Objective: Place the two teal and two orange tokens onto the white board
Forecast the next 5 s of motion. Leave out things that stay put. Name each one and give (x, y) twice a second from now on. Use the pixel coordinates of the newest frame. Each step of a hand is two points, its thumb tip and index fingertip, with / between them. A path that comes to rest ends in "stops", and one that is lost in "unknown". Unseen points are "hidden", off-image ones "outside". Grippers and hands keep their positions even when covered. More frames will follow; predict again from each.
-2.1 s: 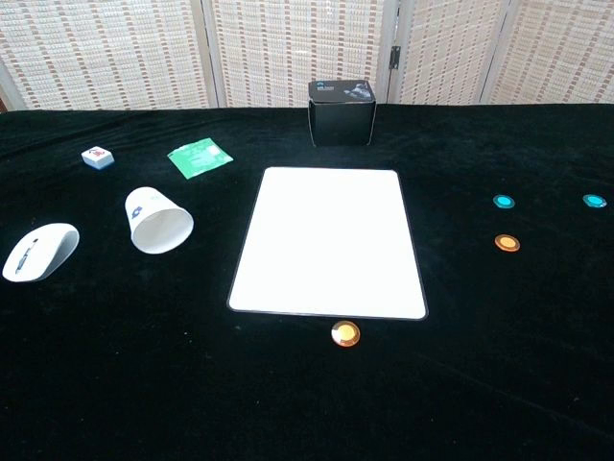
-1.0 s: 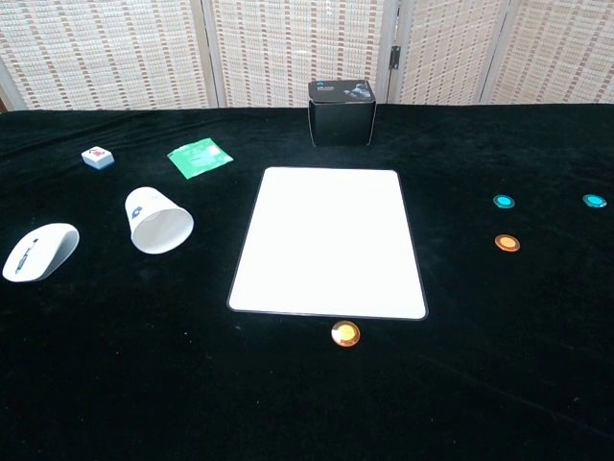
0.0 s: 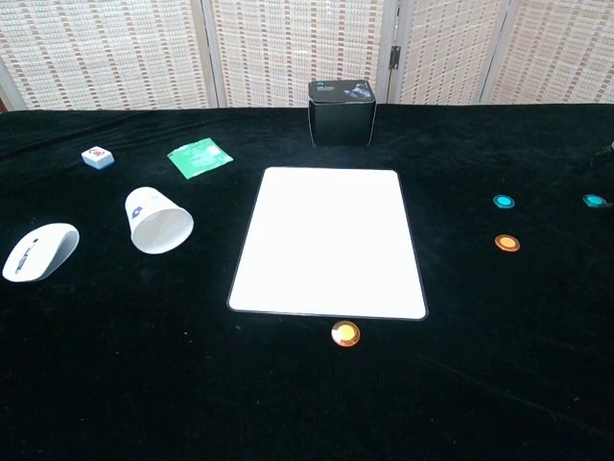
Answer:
teal round token: (595, 201) (595, 201) (595, 201) (581, 193) (516, 185) (391, 220) (329, 256) (319, 270) stops
five-fingered robot hand: (601, 206)/(585, 184) (597, 208)/(581, 194) (606, 208)/(587, 196) (588, 199)/(573, 187) (524, 193)/(506, 179) (400, 232)/(379, 215) (350, 251)/(322, 227) (388, 219)/(350, 178) (482, 197)/(459, 171) (508, 208)/(491, 190) (509, 208)/(494, 193)

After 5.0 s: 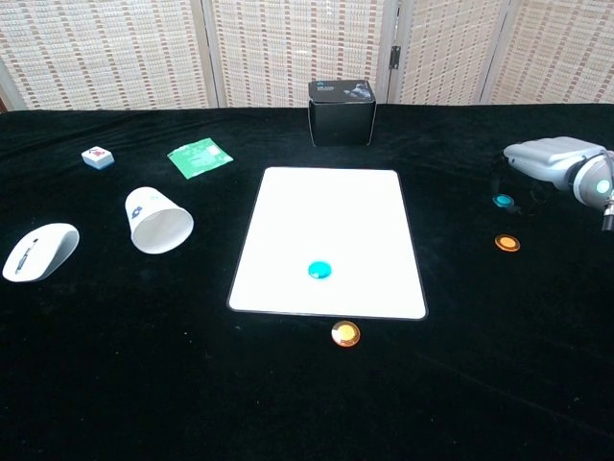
teal round token: (503, 201) (485, 204) (425, 210) (365, 250) (353, 263) (354, 269) stops
five-fingered robot hand: (509, 208)/(494, 193) (492, 212)/(476, 198) (434, 221)/(413, 206) (376, 261)/(353, 244) (365, 274)/(342, 258) (370, 261)/(337, 234) (441, 236)/(407, 205) (502, 243)/(474, 217) (514, 253)/(488, 233) stops

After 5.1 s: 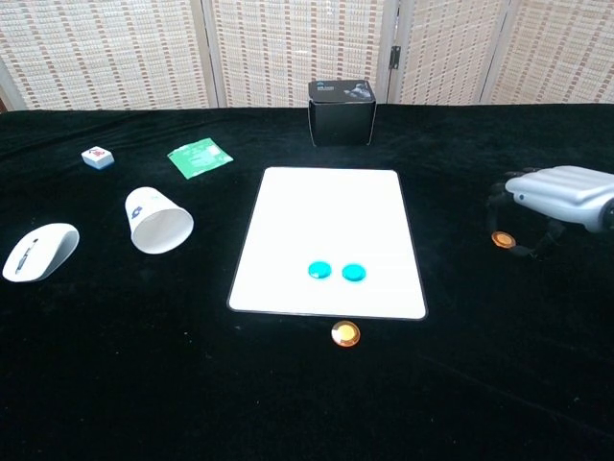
orange round token: (504, 240) (418, 212) (351, 202) (327, 213) (323, 221) stops
orange round token: (345, 333) (345, 333) (345, 333) (345, 333) (345, 333) (345, 333) (345, 333) (345, 333) (347, 334) (350, 333) (349, 295)
five-fingered robot hand: (513, 250)/(492, 232) (427, 221)/(408, 205) (359, 211)/(341, 196) (337, 212)/(310, 185) (360, 225)/(322, 196) (382, 292)/(337, 269) (380, 333)/(332, 317) (372, 339)/(325, 326) (372, 343)/(328, 330) (369, 340)/(333, 328) (366, 302)/(334, 289)

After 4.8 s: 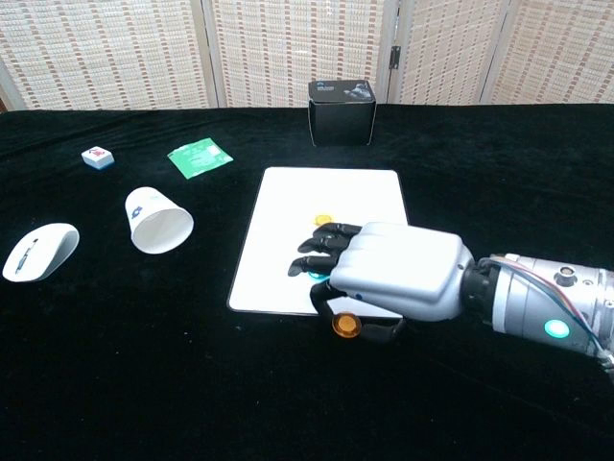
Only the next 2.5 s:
orange round token: (346, 326) (354, 233) (358, 213) (352, 213) (348, 218) (346, 220)
five-fingered robot hand: (365, 331)/(330, 320) (367, 243)/(341, 227) (368, 223)/(347, 206) (362, 222)/(342, 207) (359, 223)/(334, 203) (382, 189)/(349, 148)

